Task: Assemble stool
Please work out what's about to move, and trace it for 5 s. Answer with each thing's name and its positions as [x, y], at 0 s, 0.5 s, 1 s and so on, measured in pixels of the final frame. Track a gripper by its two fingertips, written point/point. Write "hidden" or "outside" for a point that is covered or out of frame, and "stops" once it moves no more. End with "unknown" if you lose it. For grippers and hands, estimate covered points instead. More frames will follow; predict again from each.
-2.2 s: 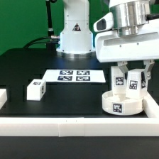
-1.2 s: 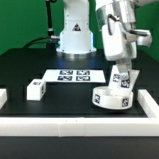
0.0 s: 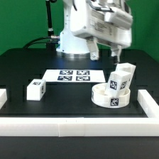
gripper: [110, 62]/[96, 59] [101, 63]/[86, 59] [82, 65]/[69, 62] [66, 65]/[57, 61] [58, 77]/[66, 78] [54, 78]/[75, 79] [50, 80]/[75, 81] [41, 82]/[65, 81] [36, 82]/[61, 82] [32, 80]/[56, 80] [22, 82]/[45, 82]

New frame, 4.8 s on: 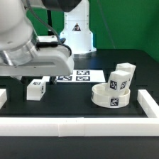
white stool leg: [37, 89] [37, 89] [37, 89] [37, 89] [38, 88] [62, 69] [58, 72] [61, 67] [67, 63] [75, 60] [77, 63]
gripper: [24, 82]/[48, 82] [22, 83]/[46, 83] [24, 89]/[47, 89] [26, 91]/[46, 91] [32, 87]/[44, 88] [55, 68]/[69, 69] [53, 70]/[66, 71] [54, 68]/[65, 67] [59, 64]/[69, 62] [65, 62]/[76, 60] [72, 58]/[84, 56]

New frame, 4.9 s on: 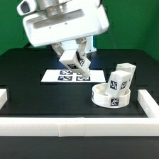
white stool leg: [76, 63] [80, 64] [90, 65] [99, 64] [100, 65] [98, 68] [98, 72] [97, 75] [99, 77] stops
gripper: [70, 59]/[82, 57] [73, 59]/[86, 58] [83, 59]/[95, 59] [95, 59]/[109, 59] [93, 60]/[107, 59] [92, 61]/[105, 61] [91, 66]/[104, 66] [91, 69]/[104, 69] [93, 72]/[106, 72] [90, 68]/[114, 68] [88, 57]/[116, 56]

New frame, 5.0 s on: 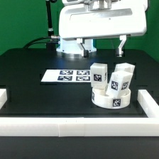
round white stool seat: [111, 96] [111, 96] [111, 96] [111, 96] [111, 96] [113, 97] [115, 98] [116, 99] [116, 101] [117, 102] [118, 103]
white stool leg: [119, 85] [119, 85] [119, 85] [119, 85] [119, 85] [119, 86] [120, 86] [118, 87] [110, 88] [109, 89] [110, 89]
white stool leg: [123, 77] [123, 77] [123, 77] [123, 77] [123, 77] [126, 78] [130, 79] [132, 81] [133, 84] [135, 86] [136, 87]
white stool leg: [99, 78] [99, 78] [99, 78] [99, 78] [99, 78] [100, 78] [101, 78] [103, 78] [107, 78] [110, 78] [112, 78]
gripper: [88, 57]/[116, 56] [89, 59]/[116, 58] [85, 61]/[111, 59] [84, 64]/[110, 64] [87, 69]/[111, 70] [92, 70]/[104, 71] [95, 70]/[104, 72] [101, 69]/[105, 73] [108, 70]/[104, 74] [114, 70]/[105, 74] [119, 61]/[112, 68]

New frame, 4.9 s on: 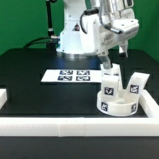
round white stool seat: [118, 103] [118, 103] [118, 103] [118, 103] [118, 103] [118, 103] [117, 102] [116, 102] [118, 102] [118, 101] [114, 100]
white stool leg: [110, 89] [110, 89] [110, 89] [110, 89] [110, 89] [110, 89] [109, 89] [109, 89] [110, 88] [110, 87] [101, 85]
white stool leg: [136, 87] [136, 87] [136, 87] [136, 87] [136, 87] [136, 87] [135, 87] [134, 86] [136, 86] [136, 86] [130, 86]
white stool leg: [112, 78] [112, 78] [112, 78] [112, 78] [112, 78] [112, 78] [111, 78] [110, 78] [114, 77] [117, 77] [117, 77]
gripper: [121, 60]/[111, 67] [115, 62]/[122, 67] [112, 62]/[132, 64] [110, 61]/[137, 61] [108, 64]/[132, 60] [99, 69]/[121, 66] [103, 70]/[114, 69] [103, 70]/[115, 69] [111, 69]/[123, 70] [114, 68]/[122, 70] [119, 68]/[118, 71]

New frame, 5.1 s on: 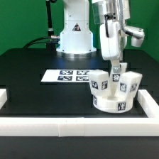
white stool leg: [129, 86] [129, 87] [129, 87] [129, 87] [129, 87] [129, 87] [129, 87] [129, 87] [129, 86] [128, 87] [122, 87]
gripper: [119, 68]/[118, 71] [124, 59]/[128, 65] [117, 60]/[133, 64] [119, 61]/[144, 60] [111, 65]/[134, 62] [114, 67]/[129, 63] [114, 69]/[122, 65] [114, 68]/[119, 66] [112, 68]/[124, 67] [113, 67]/[126, 68] [115, 67]/[127, 68]

